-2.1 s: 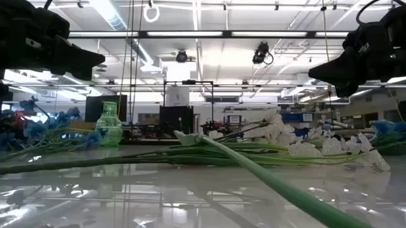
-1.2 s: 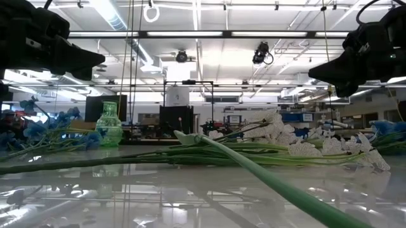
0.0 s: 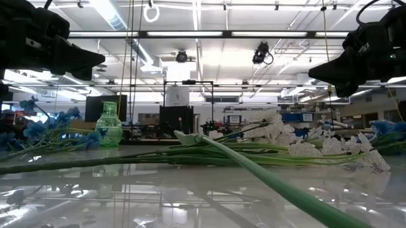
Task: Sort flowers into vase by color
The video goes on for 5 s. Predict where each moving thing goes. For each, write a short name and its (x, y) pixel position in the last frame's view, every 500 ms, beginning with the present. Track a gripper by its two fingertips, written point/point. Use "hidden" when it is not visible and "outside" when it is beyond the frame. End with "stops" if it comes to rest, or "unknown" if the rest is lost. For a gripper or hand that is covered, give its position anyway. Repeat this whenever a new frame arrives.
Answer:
robot's left gripper: (103, 61)/(102, 60) (103, 61)/(102, 60) (110, 60)/(109, 59) (110, 53)/(110, 50) (113, 61)/(113, 59) (122, 51)/(122, 50) (115, 78)/(116, 78) (80, 93)/(82, 93) (44, 121)/(71, 120) (34, 146)/(62, 144) (40, 156)/(52, 155)

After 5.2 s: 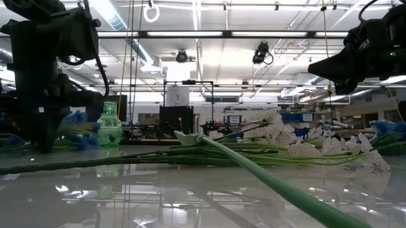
blue flower bunch: (56, 134) (102, 113) (155, 68) (169, 36) (147, 28) (128, 31) (118, 42) (113, 58) (112, 72) (113, 78) (113, 79)
robot's left gripper: (45, 155)/(48, 155) (92, 131)/(93, 131) (159, 75)/(160, 74) (165, 49)/(166, 48) (147, 39)/(148, 39) (133, 42)/(133, 42) (123, 51)/(124, 51) (120, 67)/(121, 67) (112, 69)/(122, 68) (117, 68)/(126, 65) (110, 63)/(120, 58)

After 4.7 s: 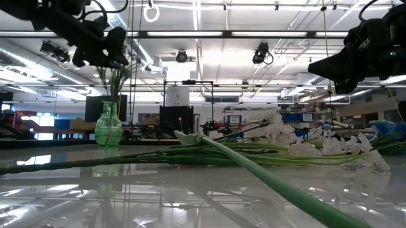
red tulip with green stem: (252, 167) (252, 167) (252, 167) (252, 167) (252, 167) (252, 167) (255, 165) (244, 159) (149, 148) (125, 90) (133, 67)
white flower bunch: (244, 150) (244, 150) (244, 150) (244, 150) (244, 150) (244, 150) (244, 150) (241, 152) (229, 152) (232, 149) (232, 149)
robot's left gripper: (119, 67)/(128, 64) (110, 60)/(119, 53) (103, 52)/(110, 43) (138, 48)/(144, 36) (157, 63)/(166, 50) (161, 78)/(175, 61) (192, 130)/(211, 113) (183, 160)/(201, 147) (195, 145)/(196, 144) (188, 66)/(189, 65) (182, 28)/(182, 27)

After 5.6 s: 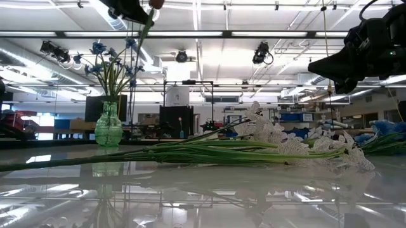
red tulip with green stem: (142, 38) (130, 39) (121, 48) (120, 64) (121, 75) stops
robot's left gripper: (153, 24)/(153, 24) (139, 21)/(139, 21) (132, 27)/(133, 27) (126, 44)/(128, 44) (118, 51)/(125, 49) (114, 55)/(126, 52) (112, 46)/(123, 42) (114, 33)/(123, 29) (129, 33)/(135, 19) (168, 29)/(176, 8) (211, 55)/(224, 34)

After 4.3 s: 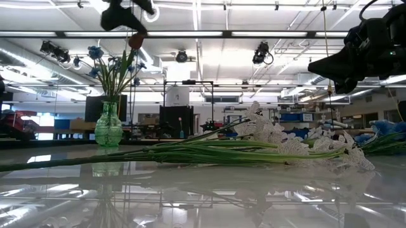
blue flower bunch: (387, 137) (387, 137) (387, 137) (387, 137) (387, 137) (387, 137) (387, 137) (387, 137) (387, 137) (386, 138) (376, 138)
robot's left gripper: (147, 32)/(154, 15) (190, 48)/(202, 29) (240, 59)/(253, 32) (234, 86)/(249, 60) (231, 70)/(247, 33) (228, 57)/(240, 27) (196, 91)/(206, 75) (191, 98)/(197, 85) (175, 107)/(177, 98) (174, 108)/(175, 100) (172, 109)/(172, 102)
robot's right gripper: (311, 66)/(310, 68) (310, 66)/(310, 68) (311, 66)/(310, 68) (311, 66)/(310, 68) (313, 45)/(311, 48) (330, 0)/(327, 5) (308, 52)/(309, 57) (276, 13)/(278, 17) (373, 86)/(383, 87) (360, 125)/(382, 126) (355, 147)/(382, 148)

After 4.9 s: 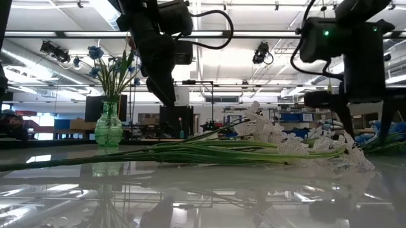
blue flower bunch: (384, 139) (341, 137) (292, 80) (243, 23) (243, 16) (238, 9) (216, 5) (187, 3) (173, 3) (147, 3) (121, 4)
robot's left gripper: (172, 109)/(173, 102) (167, 111)/(168, 103) (193, 94)/(197, 79) (238, 35)/(238, 15) (241, 14)/outside (241, 3)/(241, 3) outside (184, 9)/(184, 9) outside outside outside
robot's right gripper: (353, 143)/(381, 145) (338, 145)/(344, 146) (277, 92)/(278, 93) (248, 35)/(249, 36) (245, 22)/(245, 24) (245, 19)/(245, 23) (262, 1)/(263, 6) outside/(290, 4) outside outside outside

